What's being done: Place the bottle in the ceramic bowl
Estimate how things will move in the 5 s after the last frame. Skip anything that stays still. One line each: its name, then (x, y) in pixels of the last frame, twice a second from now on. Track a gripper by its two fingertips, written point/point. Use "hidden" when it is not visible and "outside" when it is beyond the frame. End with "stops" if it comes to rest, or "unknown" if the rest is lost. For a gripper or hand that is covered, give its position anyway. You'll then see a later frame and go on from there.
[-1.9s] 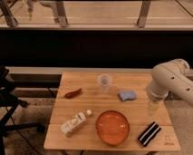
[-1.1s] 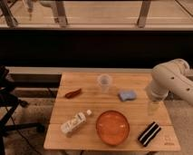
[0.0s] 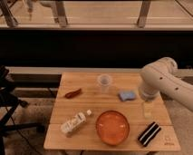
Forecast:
robot's right gripper: (145, 115)/(137, 88) (137, 115)/(127, 88) (128, 115)/(117, 88) (123, 114)/(111, 88) (120, 113)/(106, 88) (116, 113)/(101, 88) (112, 112)/(95, 90) (104, 112)/(86, 91) (98, 113)/(79, 93) (95, 113)/(75, 96) (91, 116)/(69, 100)

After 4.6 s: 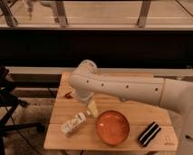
robot's right gripper: (93, 114)/(72, 97) (91, 116)/(69, 100) (89, 118)/(67, 105) (89, 119)/(67, 106) (89, 121)/(67, 108) (89, 122)/(67, 110) (89, 124)/(68, 111) (90, 124)/(69, 112) (91, 125)/(69, 113) (89, 125)/(71, 115) (86, 125)/(73, 117)

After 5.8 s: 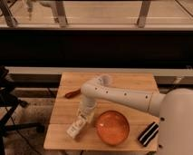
plastic bottle with white label: (79, 125) (86, 121) (89, 120) (97, 120) (103, 121) (107, 121) (111, 122) (113, 122) (114, 122) stops
orange ceramic bowl: (113, 128) (113, 128) (114, 128) (117, 130) stops
robot's right gripper: (83, 119)/(82, 119) (88, 117)/(87, 116) (92, 116)/(91, 115) (100, 116)/(99, 115) (105, 116)/(104, 115) (109, 117)/(108, 116) (114, 117)/(113, 116) (116, 118)/(115, 117) (118, 118)/(115, 116) (122, 122)/(112, 113) (126, 124)/(110, 110)

